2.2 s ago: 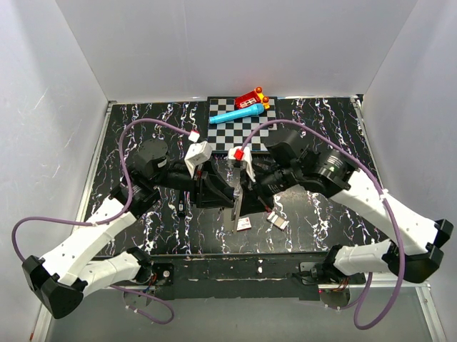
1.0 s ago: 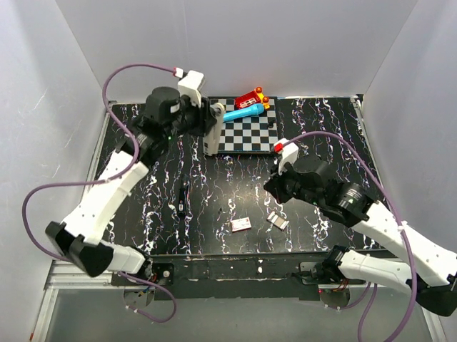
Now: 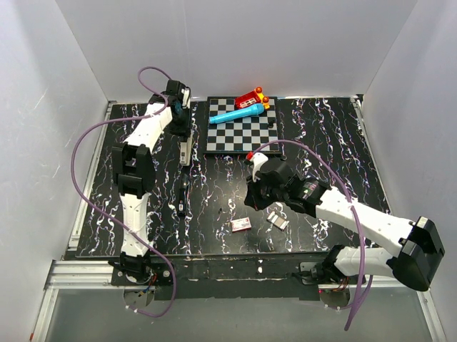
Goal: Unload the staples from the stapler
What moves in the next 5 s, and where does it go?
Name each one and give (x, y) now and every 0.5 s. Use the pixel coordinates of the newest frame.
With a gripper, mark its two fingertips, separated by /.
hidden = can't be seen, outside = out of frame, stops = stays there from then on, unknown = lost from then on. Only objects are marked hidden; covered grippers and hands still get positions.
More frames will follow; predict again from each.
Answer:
black stapler: (182, 197) (182, 197) (182, 197) (182, 197) (182, 197) (182, 197) (182, 197) (182, 197) (183, 197) (189, 196) (205, 188)
robot's left gripper: (183, 136)/(188, 136) (182, 138)/(188, 138) (182, 137)/(190, 138) (179, 133)/(191, 133) (176, 138)/(190, 139) (170, 171)/(185, 170) (174, 177)/(189, 177) (175, 182)/(189, 182) (180, 184)/(187, 184) (187, 183)/(193, 183) (199, 179)/(205, 181)
robot's right gripper: (245, 201)/(245, 201) (243, 204)/(243, 204) (242, 206)/(243, 205) (240, 207)/(243, 205) (239, 210)/(247, 206) (243, 212)/(251, 207) (243, 212)/(251, 207) (242, 212)/(250, 207) (240, 211)/(248, 207) (243, 214)/(251, 209) (245, 206)/(253, 200)

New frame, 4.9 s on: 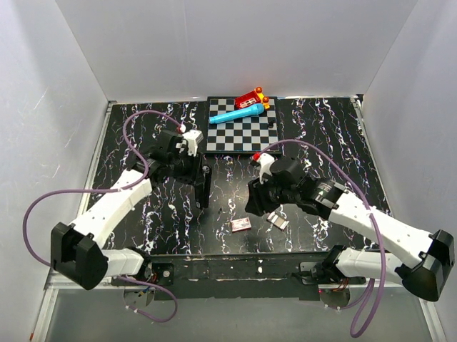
black stapler: (203, 187) (216, 199) (224, 219) (225, 221) (226, 222) (224, 222) (217, 221) (212, 220) (211, 218) (209, 216) (209, 211)
robot's left gripper: (198, 178)/(203, 179) (211, 190)/(215, 193) (221, 208)/(221, 214) (224, 211)/(223, 217) (225, 209)/(224, 216) (226, 208)/(225, 215) (226, 204)/(226, 211) (222, 203)/(223, 210) (216, 193)/(216, 201) (215, 187)/(216, 196) (216, 179)/(218, 187)
robot's right gripper: (245, 209)/(253, 203) (243, 197)/(250, 189) (240, 202)/(243, 188) (228, 204)/(229, 190) (226, 213)/(227, 201) (229, 217)/(229, 208) (229, 218)/(229, 208) (224, 217)/(225, 208) (233, 235)/(234, 228) (241, 238)/(241, 238) (242, 221)/(242, 221)

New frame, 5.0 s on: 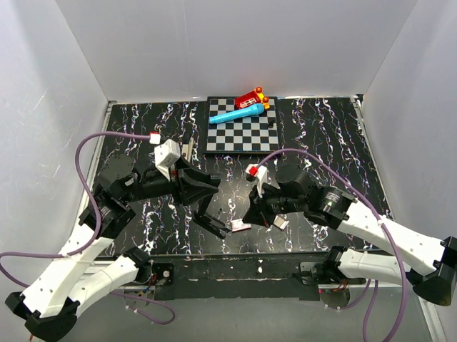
black stapler: (209, 210) (210, 197) (208, 190) (204, 191) (201, 190) (202, 188) (199, 183) (194, 174) (191, 178) (195, 180) (202, 182)
robot's left gripper: (216, 179)/(218, 186) (212, 165)/(217, 170) (206, 159)/(212, 162) (202, 156)/(209, 157) (205, 144)/(212, 145) (207, 142)/(213, 142) (194, 143)/(201, 144) (178, 146)/(186, 147) (177, 149)/(184, 150) (181, 151)/(188, 152) (191, 161)/(198, 162)
robot's right gripper: (242, 220)/(242, 220) (227, 201)/(227, 201) (209, 197)/(209, 197) (201, 199)/(201, 199) (199, 205)/(199, 205) (200, 205)/(200, 205) (206, 199)/(206, 199) (223, 199)/(223, 199) (210, 212)/(210, 212) (207, 207)/(207, 207) (216, 190)/(216, 190)

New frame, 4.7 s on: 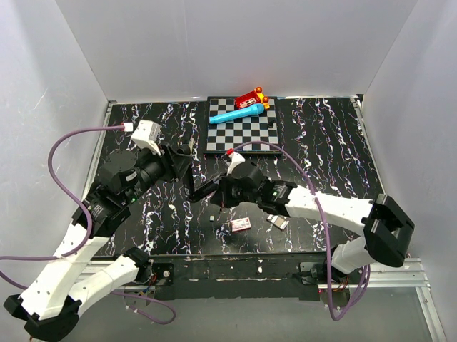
black stapler: (197, 181) (203, 183) (208, 186) (217, 195) (222, 204) (222, 208) (223, 208) (225, 210) (227, 210) (225, 195) (209, 170)
robot's left gripper: (185, 155)/(192, 156) (196, 165)/(202, 167) (202, 169)/(208, 171) (214, 176)/(217, 182) (221, 189)/(222, 196) (224, 194)/(223, 201) (229, 194)/(228, 202) (231, 198)/(230, 205) (231, 197)/(231, 205) (227, 190)/(228, 197) (209, 155)/(215, 159)
robot's right gripper: (211, 199)/(211, 199) (217, 183)/(217, 183) (226, 181)/(226, 181) (241, 192)/(241, 192) (238, 205)/(238, 205) (233, 210)/(233, 210) (228, 211)/(228, 211) (229, 214)/(229, 214) (232, 211)/(232, 211) (240, 198)/(240, 197) (254, 185)/(256, 183)

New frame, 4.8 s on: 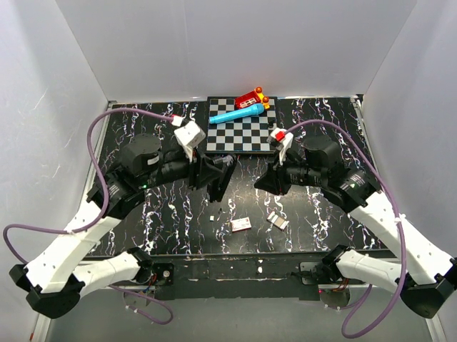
black stapler: (222, 178) (184, 156) (169, 148) (171, 150) (170, 153) (168, 156) (168, 156) (168, 156) hidden hidden hidden
robot's left gripper: (218, 164)/(222, 170) (181, 142)/(188, 144) (162, 136)/(169, 136) (167, 138)/(173, 138) (164, 142)/(170, 141) (163, 144)/(173, 144) (156, 128)/(169, 126) (167, 138)/(182, 136) (172, 161)/(186, 161) (174, 165)/(188, 166) (174, 165)/(188, 166)
robot's right gripper: (254, 184)/(256, 181) (252, 190)/(257, 187) (248, 199)/(253, 196) (243, 201)/(248, 197) (242, 203)/(247, 200) (242, 204)/(247, 200) (243, 205)/(249, 201) (249, 206)/(259, 200) (243, 213)/(252, 205) (231, 209)/(232, 208) (226, 213)/(226, 213)

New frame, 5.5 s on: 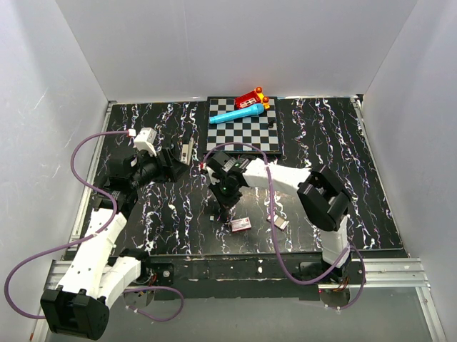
robot's right gripper: (223, 212)/(223, 212) (221, 211)/(221, 211) (217, 206)/(217, 206) (216, 202)/(216, 202) (216, 205)/(223, 201) (215, 209)/(223, 204) (215, 211)/(222, 206) (217, 210)/(220, 208) (219, 207)/(221, 206) (228, 200)/(230, 199) (257, 208)/(258, 208)

